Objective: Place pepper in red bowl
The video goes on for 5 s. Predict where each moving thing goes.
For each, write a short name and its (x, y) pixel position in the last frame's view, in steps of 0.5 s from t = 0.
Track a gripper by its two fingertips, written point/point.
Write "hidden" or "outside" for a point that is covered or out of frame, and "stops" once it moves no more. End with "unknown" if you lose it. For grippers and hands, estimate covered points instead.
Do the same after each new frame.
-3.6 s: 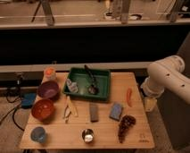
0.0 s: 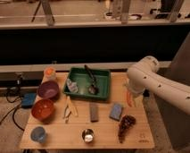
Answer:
robot's right gripper: (136, 106)/(124, 87) (128, 105)/(115, 88) (121, 105)/(107, 88) (122, 104)/(108, 88) (136, 105)/(124, 87) (137, 103)/(124, 86) (136, 102)/(123, 85) (134, 101)/(122, 84) (133, 100)/(120, 85) (132, 100)/(119, 85) (135, 99)/(121, 85)

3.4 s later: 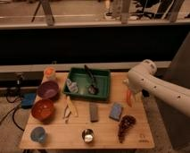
robot's right gripper: (135, 100)/(122, 84) (133, 101)/(121, 84) (132, 100)/(119, 85) (134, 99)/(120, 85) (139, 98)/(123, 84) (139, 97)/(123, 84) (135, 103)/(119, 92) (134, 105)/(117, 96) stops

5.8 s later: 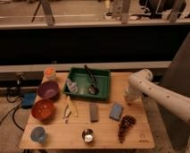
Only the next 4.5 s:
red chili pepper: (129, 97) (129, 97) (129, 97) (129, 97) (129, 97) (129, 97) (127, 97) (126, 95) (123, 93) (118, 90)
robot's right gripper: (128, 103)/(125, 101) (132, 102)/(125, 98) (140, 103)/(123, 93) (139, 101)/(122, 92) (135, 100)/(119, 92) (129, 100)/(123, 97) (128, 99)/(125, 98) (126, 95)/(125, 95) (123, 92)/(122, 92) (117, 90)/(116, 90)

